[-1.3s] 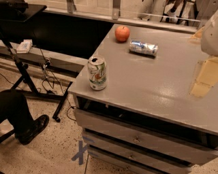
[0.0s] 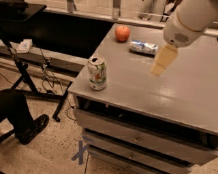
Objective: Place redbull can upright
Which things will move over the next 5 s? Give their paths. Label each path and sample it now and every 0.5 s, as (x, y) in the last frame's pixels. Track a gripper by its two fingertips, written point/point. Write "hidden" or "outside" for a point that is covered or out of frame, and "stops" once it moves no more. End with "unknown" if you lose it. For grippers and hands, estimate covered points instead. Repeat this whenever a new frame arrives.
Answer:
silver and blue Red Bull can: (143, 48) (143, 48) (143, 48) (143, 48) (143, 48) (143, 48) (143, 48) (143, 48) (143, 49) (141, 43) (139, 41)
robot gripper with yellow fingers: (154, 75)/(164, 37) (140, 63)/(153, 33) (131, 55)/(146, 30) (126, 51)/(142, 30) (125, 51)/(139, 30) (126, 53)/(138, 32) (128, 56)/(139, 34) (131, 56)/(138, 37) (133, 53)/(137, 41) (131, 48)/(135, 36) (128, 44)/(133, 33)

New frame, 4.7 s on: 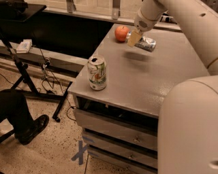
silver and blue Red Bull can: (141, 42) (138, 41) (135, 41) (132, 42) (129, 45) (127, 48) (122, 51) (119, 54) (119, 55) (121, 54) (125, 56)
robot gripper with yellow fingers: (130, 46)/(135, 35) (127, 43)/(132, 32) (125, 41)/(129, 30) (123, 41)/(127, 30) (121, 43)/(126, 32) (119, 46)/(124, 36) (116, 49)/(120, 39) (113, 51)/(117, 42) (113, 53)/(117, 43) (113, 54)/(119, 44) (116, 62)/(129, 42)

